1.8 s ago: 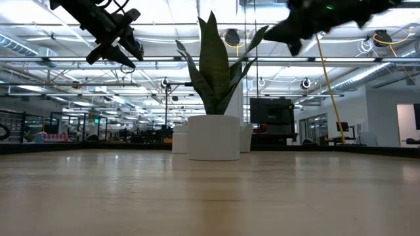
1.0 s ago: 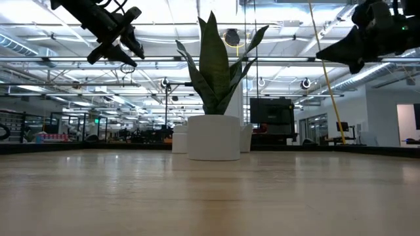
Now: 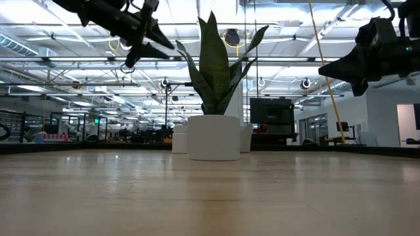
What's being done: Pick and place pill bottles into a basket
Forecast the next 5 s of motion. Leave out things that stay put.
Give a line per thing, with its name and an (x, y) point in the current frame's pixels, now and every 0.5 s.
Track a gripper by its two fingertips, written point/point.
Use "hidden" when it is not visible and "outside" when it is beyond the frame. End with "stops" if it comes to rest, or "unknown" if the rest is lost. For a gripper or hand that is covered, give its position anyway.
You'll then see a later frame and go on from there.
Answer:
white pill bottle: (180, 140) (180, 140) (180, 140) (181, 140) (182, 140) (182, 140) (182, 138) (173, 103) (194, 74) hidden hidden
robot's left gripper: (171, 57)/(175, 48) (161, 91)/(167, 81) (163, 116)/(168, 109) (175, 127)/(180, 123) (182, 130)/(188, 128) (184, 128)/(190, 127) (184, 131)/(188, 129) (175, 99)/(179, 95) (192, 68)/(195, 63) (206, 111)/(208, 108) (210, 129)/(213, 128)
robot's right gripper: (320, 78)/(320, 78) (317, 60)/(317, 60) stops

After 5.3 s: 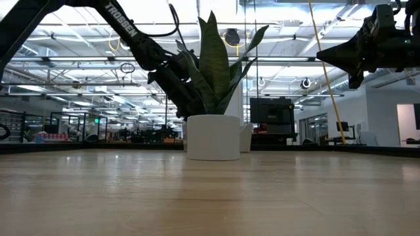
robot's left gripper: (209, 130)/(213, 129) (200, 104)/(205, 101) (174, 75)/(174, 75) (115, 83)/(115, 82) (101, 58)/(96, 54) (97, 46)/(93, 43) (99, 55)/(95, 52) stops

